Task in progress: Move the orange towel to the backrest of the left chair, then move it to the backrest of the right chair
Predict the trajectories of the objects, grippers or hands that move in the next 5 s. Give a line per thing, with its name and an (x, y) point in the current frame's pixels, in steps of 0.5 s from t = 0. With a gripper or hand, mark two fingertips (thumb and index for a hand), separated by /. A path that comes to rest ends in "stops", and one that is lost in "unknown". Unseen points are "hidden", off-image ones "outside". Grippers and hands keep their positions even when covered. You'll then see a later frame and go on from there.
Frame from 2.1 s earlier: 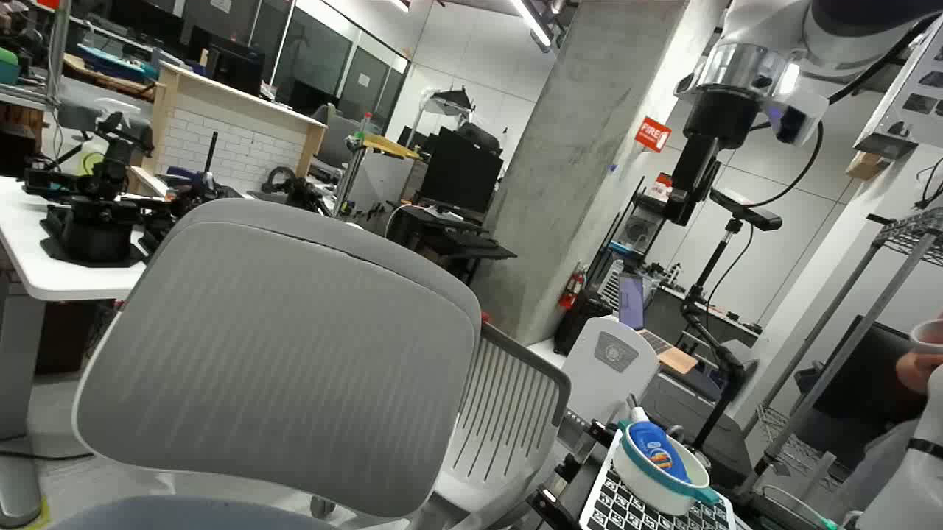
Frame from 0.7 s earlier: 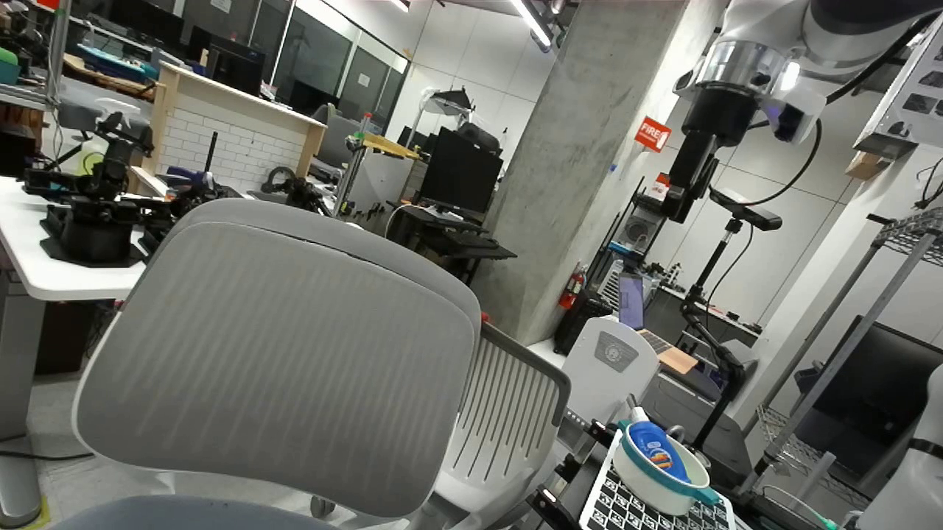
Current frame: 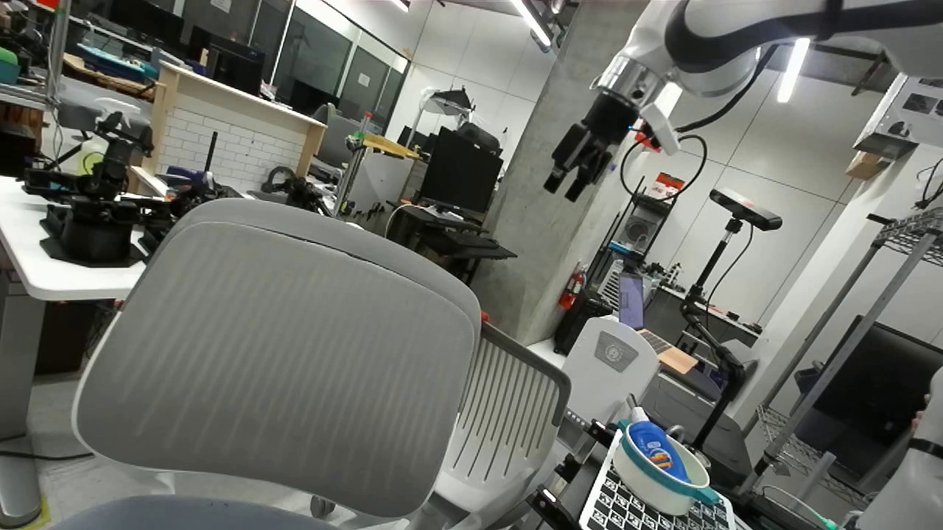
orange towel: (451, 327) (451, 327) (451, 327) (451, 327) (451, 327) hidden (449, 274) (456, 201) (421, 158) (368, 162) (365, 189)
gripper: (569, 199)/(550, 191) (511, 240)/(481, 230) (487, 276)/(451, 269) (478, 300)/(441, 296) (470, 308)/(449, 306) (462, 296)/(456, 295) (471, 237)/(468, 237) (496, 159)/(493, 158) (468, 105)/(466, 103) (405, 120)/(402, 119) (402, 149)/(399, 149)

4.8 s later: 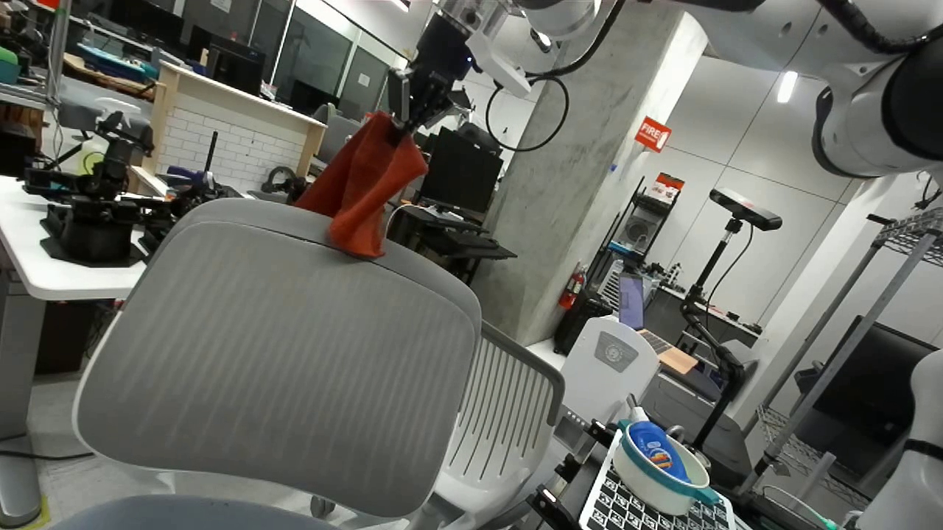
orange towel: (362, 184) (368, 197) (365, 212) (363, 218) (366, 225) (368, 228) (368, 228) (368, 228) (368, 228) (364, 230) (353, 232)
gripper: (398, 144)/(395, 143) (404, 160)/(401, 160) (395, 177)/(392, 177) (385, 181)/(382, 181) (397, 175)/(374, 174) (415, 164)/(379, 161) (418, 166)/(383, 163) (416, 177)/(380, 175) (408, 194)/(374, 196) (384, 213)/(359, 218) (351, 219)/(344, 222)

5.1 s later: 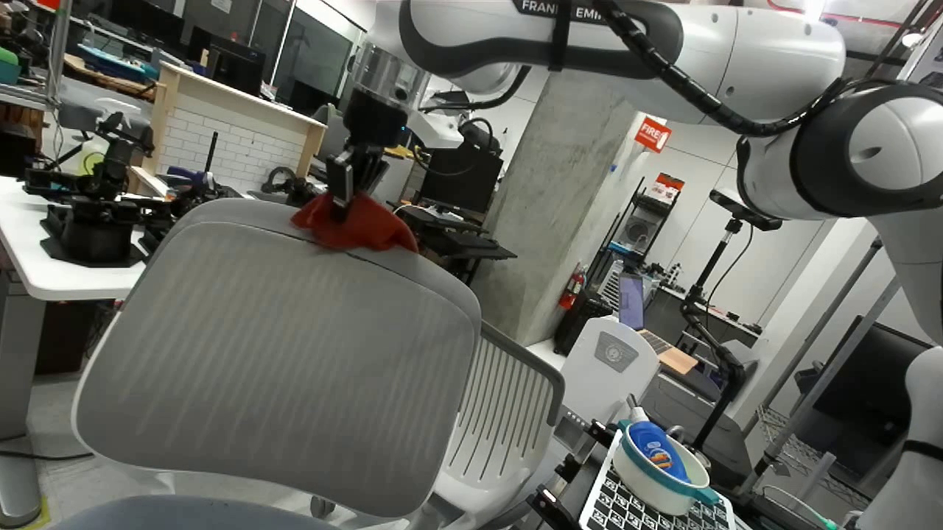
orange towel: (352, 233) (341, 251) (330, 269) (320, 286) (320, 286) (320, 286) (320, 286) (320, 286) (321, 275) (323, 247) (325, 219)
human hand: outside outside outside outside outside (909, 427)/(899, 439) (901, 433)/(889, 447) (897, 441)/(883, 457) (894, 446)/(880, 464) outside outside
gripper: (345, 218)/(340, 220) (300, 207)/(298, 208) (293, 214)/(278, 224) (346, 162)/(315, 174) (409, 139)/(383, 143) (415, 153)/(395, 156) (401, 181)/(385, 185) (379, 209)/(363, 215) (368, 238)/(359, 244) (363, 232)/(360, 234) (362, 201)/(360, 202)

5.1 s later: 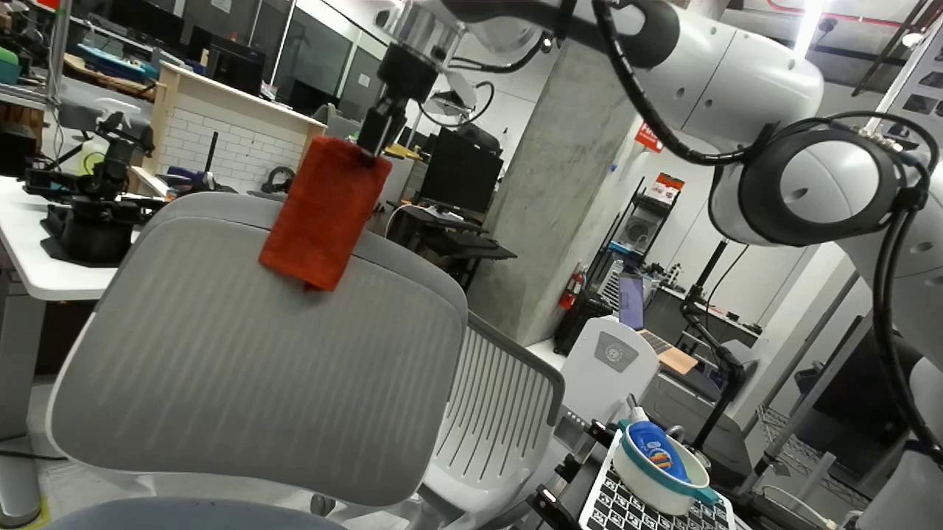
orange towel: (326, 212) (353, 147) (399, 148) (435, 166) (441, 190) (448, 207) (465, 226) (483, 254) (495, 277) (503, 294) (507, 302)
gripper: (367, 169)/(365, 169) (390, 105)/(388, 106) (439, 114)/(436, 114) (469, 136)/(466, 136) (469, 159)/(466, 159) (472, 168)/(468, 167) (492, 185)/(488, 185) (520, 219)/(516, 220) (535, 251)/(532, 252) (541, 271)/(539, 272) (542, 276)/(540, 276)

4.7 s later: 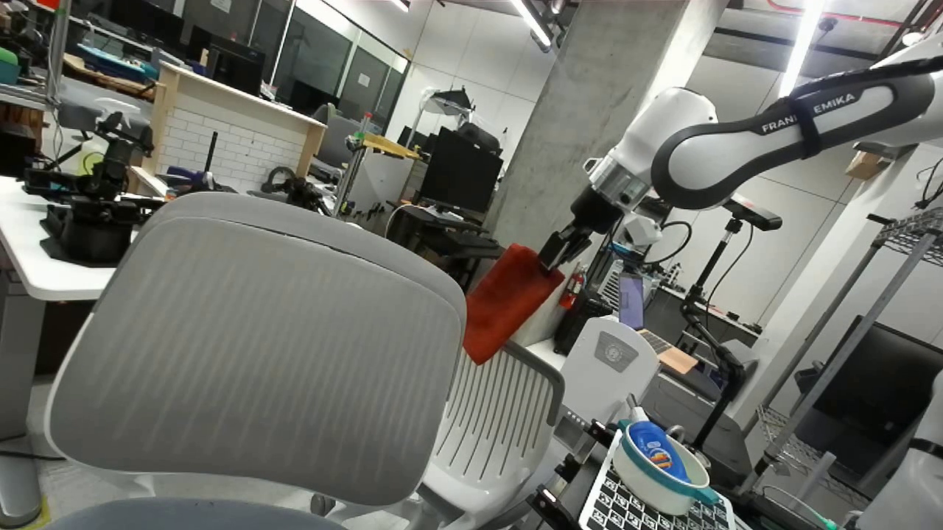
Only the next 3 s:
orange towel: (507, 302) (505, 300) (482, 282) (451, 276) (459, 280) (466, 285) (471, 289)
gripper: (542, 275)/(540, 275) (542, 274)/(539, 274) (517, 256)/(514, 256) (480, 251)/(478, 251) (475, 257)/(472, 257) (486, 271)/(483, 272) (503, 267)/(498, 268)

